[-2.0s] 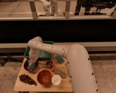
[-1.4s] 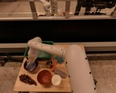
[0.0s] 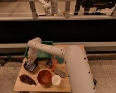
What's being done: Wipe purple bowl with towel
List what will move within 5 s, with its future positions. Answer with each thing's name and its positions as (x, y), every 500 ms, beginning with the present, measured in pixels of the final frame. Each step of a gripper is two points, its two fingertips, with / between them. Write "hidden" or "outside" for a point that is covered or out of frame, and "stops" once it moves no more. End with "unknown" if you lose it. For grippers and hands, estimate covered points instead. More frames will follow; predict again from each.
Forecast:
light blue towel: (31, 66) (28, 70) (24, 75) (23, 77) (24, 71) (26, 66) (28, 66) (31, 67) (28, 72) (25, 70) (23, 68)
purple bowl: (31, 65) (29, 66) (28, 68) stops
robot's right gripper: (31, 61)/(30, 61) (28, 64)/(27, 64) (22, 74)/(20, 74) (22, 79)/(20, 79) (23, 70)/(22, 70) (27, 63)/(25, 63) (31, 62)/(30, 62) (34, 64)/(33, 64) (30, 70)/(29, 69) (24, 71)/(22, 71) (16, 69)/(14, 70)

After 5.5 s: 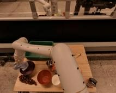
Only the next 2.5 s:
light blue towel: (21, 66) (26, 66) (29, 67) (29, 69) (28, 72) (28, 72)
robot's right gripper: (19, 63)/(18, 63) (27, 61)/(26, 61) (32, 62)/(30, 62) (33, 66)/(31, 66) (31, 70)/(30, 70) (31, 70)/(30, 70)

